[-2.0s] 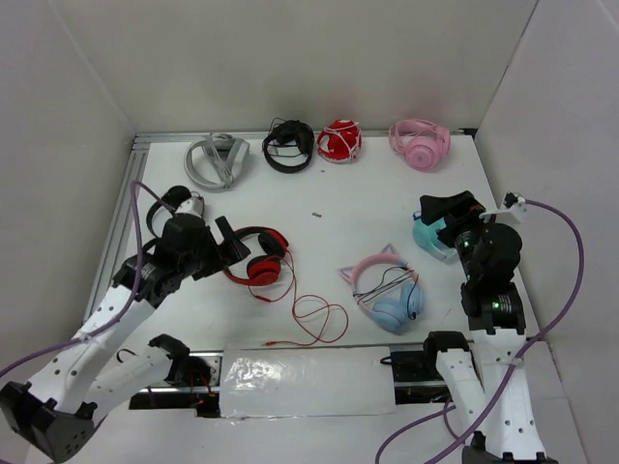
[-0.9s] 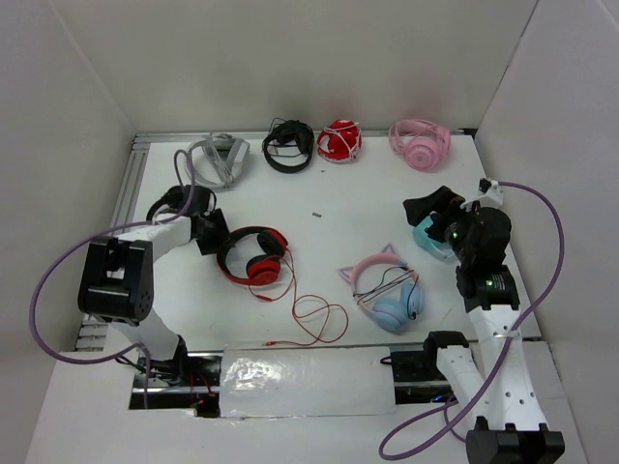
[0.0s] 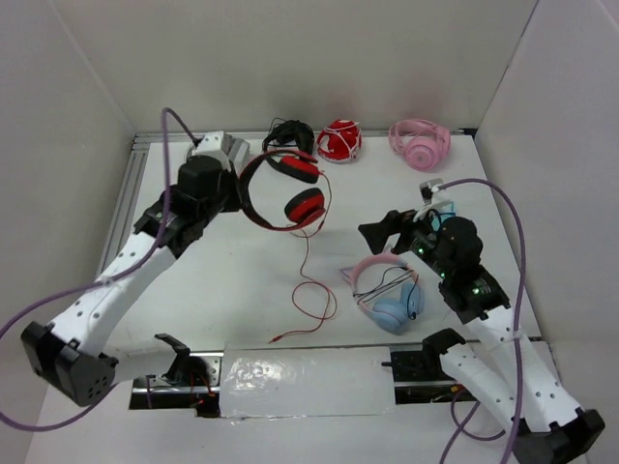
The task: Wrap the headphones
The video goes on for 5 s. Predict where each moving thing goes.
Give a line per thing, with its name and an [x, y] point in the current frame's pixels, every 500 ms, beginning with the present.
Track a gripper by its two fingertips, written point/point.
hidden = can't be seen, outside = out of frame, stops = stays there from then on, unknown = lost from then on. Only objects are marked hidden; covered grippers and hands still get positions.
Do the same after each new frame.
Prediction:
red and black wired headphones: [283, 189] [282, 141] [279, 93] [282, 85] [285, 90] [285, 95] [280, 97] [280, 97] [289, 137] [304, 204] [311, 260]
robot's left gripper: [245, 190]/[246, 190] [238, 131]/[238, 131] [227, 84]/[227, 84] [227, 79]/[228, 79] [236, 87]/[236, 87] [235, 90]/[235, 90] [228, 92]/[228, 92] [230, 94]/[230, 94] [240, 131]/[241, 131] [261, 170]/[261, 170] [284, 229]/[284, 230]
robot's right gripper: [361, 225]/[389, 217] [338, 245]/[364, 228] [348, 239]/[376, 230] [318, 279]/[343, 262] [306, 258]/[332, 238] [280, 248]/[304, 230] [306, 235]/[333, 222] [277, 256]/[298, 242] [324, 222]/[324, 222] [363, 215]/[363, 215] [369, 193]/[369, 193]

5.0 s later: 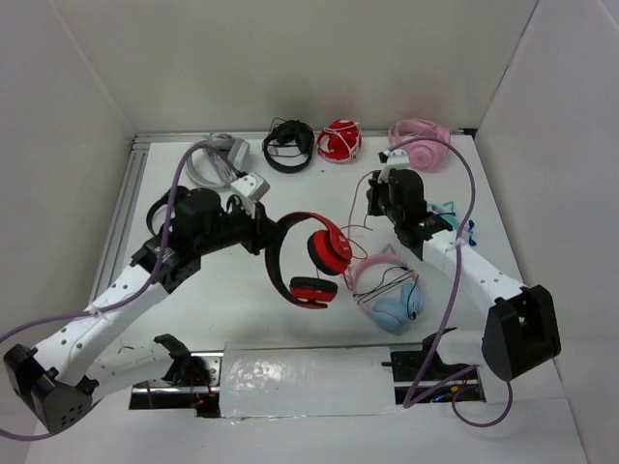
red and black wired headphones: [310, 260] [318, 264] [298, 213] [268, 175] [256, 152] [263, 167] [268, 202] [273, 227] [295, 251] [311, 261] [301, 247]
robot's left gripper: [284, 230]/[284, 230] [289, 244]/[289, 245] [266, 214]/[266, 214] [233, 199]/[233, 198] [225, 170]/[225, 169] [235, 169]/[235, 169] [244, 190]/[244, 190] [249, 203]/[249, 203] [279, 225]/[279, 225] [283, 247]/[284, 247] [265, 237]/[265, 237]
robot's right gripper: [369, 193]/[369, 193] [353, 186]/[353, 186] [334, 197]/[334, 197] [306, 244]/[306, 244] [296, 272]/[296, 272] [308, 240]/[308, 240] [314, 219]/[314, 219] [314, 202]/[314, 202] [314, 169]/[314, 169] [320, 151]/[320, 151] [327, 163]/[327, 163]

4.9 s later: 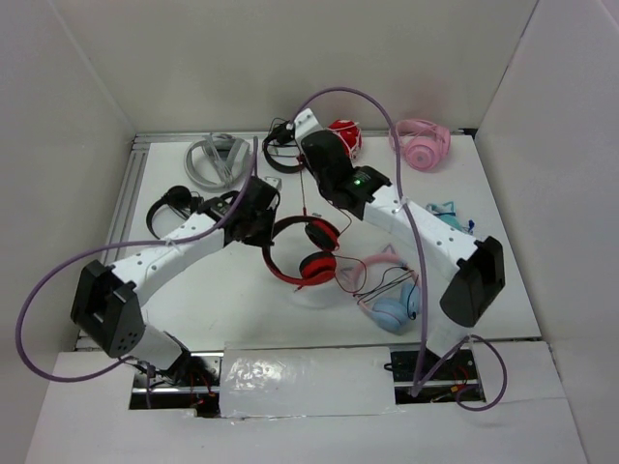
red and black wired headphones: [304, 251] [285, 222] [267, 195] [261, 182] [247, 153] [254, 153] [263, 151] [269, 152] [272, 157] [275, 164] [272, 177]
robot's left gripper: [267, 241]/[267, 241] [248, 217]/[248, 217] [230, 214]/[230, 213] [222, 203]/[223, 203] [213, 182]/[213, 181] [220, 179]/[220, 179] [224, 165]/[224, 164] [230, 171]/[230, 171] [234, 172]/[235, 172] [237, 168]/[237, 168] [236, 190]/[237, 190]
robot's right gripper: [328, 159]/[328, 159] [302, 211]/[302, 211] [295, 235]/[295, 235] [294, 240]/[294, 240] [284, 237]/[313, 232] [293, 252]/[321, 243] [296, 276]/[323, 257] [304, 281]/[328, 256] [302, 255]/[311, 246] [308, 231]/[308, 231] [342, 188]/[342, 188]

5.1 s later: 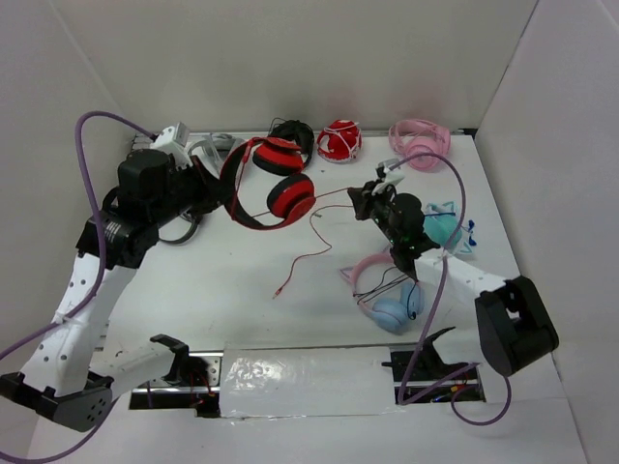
red and black wired headphones: [271, 182] [252, 149] [259, 138] [296, 203] [313, 219] [306, 212] [290, 205] [284, 194] [284, 188] [287, 190] [280, 192]
robot's left gripper: [232, 189]/[232, 189] [207, 151]/[207, 150] [217, 148]/[218, 148] [269, 196]/[270, 196] [275, 211]/[275, 211] [268, 203]/[268, 203] [247, 203]/[247, 203] [241, 189]/[242, 189] stops
robot's right gripper: [351, 189]/[351, 189] [360, 218]/[360, 218] [358, 217]/[358, 217] [352, 155]/[352, 155] [359, 141]/[359, 141] [327, 173]/[327, 173] [341, 184]/[341, 184] [317, 192]/[317, 192] [290, 170]/[290, 170] [275, 185]/[275, 185] [285, 211]/[285, 211]

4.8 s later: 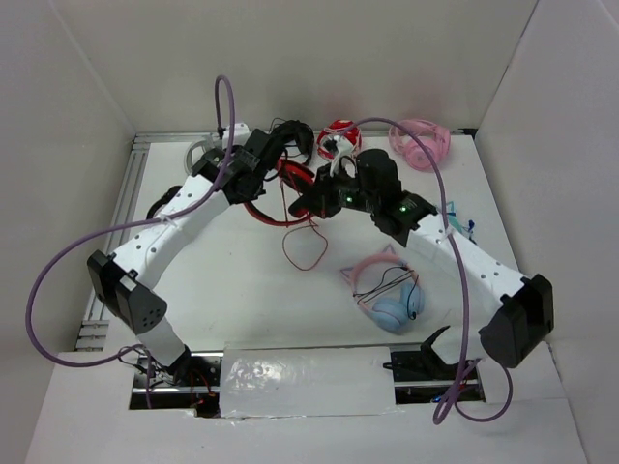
red and black wired headphones: [282, 192] [276, 190] [273, 187] [281, 177] [286, 178] [289, 143] [293, 115] [291, 108] [284, 114] [286, 89] [258, 91]
robot's left gripper: [240, 191]/[240, 191] [234, 188]/[234, 188] [230, 182]/[230, 182] [238, 169]/[238, 169] [242, 171]/[242, 171] [245, 140]/[245, 140] [247, 125]/[247, 125] [241, 114]/[242, 114] [232, 117]/[233, 117] [232, 90]/[232, 90] [213, 103]/[213, 103]
robot's right gripper: [296, 204]/[296, 204] [270, 214]/[270, 214] [256, 225]/[257, 220] [272, 229]/[272, 229] [270, 241]/[270, 240] [257, 269]/[257, 267] [257, 255]/[258, 252] [259, 258]/[259, 258] [316, 221]/[316, 221] [327, 240]/[327, 240] [314, 234]/[314, 234]

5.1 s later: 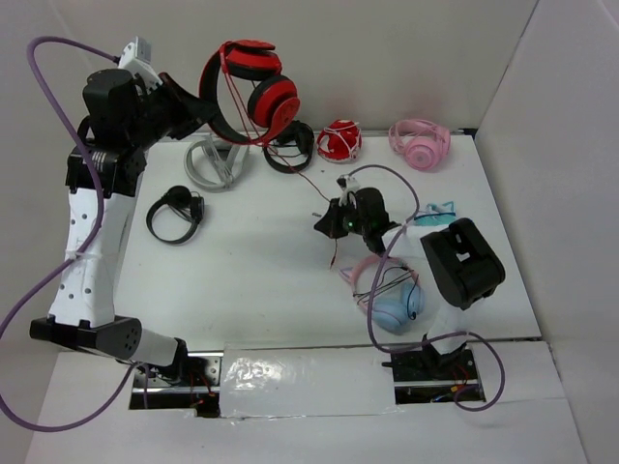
red and black wired headphones: [251, 92] [285, 172] [320, 235] [311, 237] [303, 197] [299, 176] [299, 156] [300, 164] [299, 181] [309, 218] [309, 229]
robot's left gripper: [216, 107]/[216, 107] [258, 170]/[258, 170] [290, 224]/[290, 224] [278, 231]/[278, 231] [267, 198]/[268, 198] [260, 194]/[261, 194] [264, 169]/[264, 168] [261, 173]/[261, 173] [265, 184]/[265, 184] [292, 209]/[292, 210] [285, 214]/[285, 215]
robot's right gripper: [315, 226]/[315, 226] [320, 172]/[320, 172] [345, 162]/[345, 162] [339, 161]/[339, 161] [304, 206]/[304, 206] [290, 253]/[290, 253] [294, 246]/[294, 246] [322, 235]/[322, 235] [318, 245]/[318, 245] [315, 248]/[315, 248] [323, 265]/[323, 265]

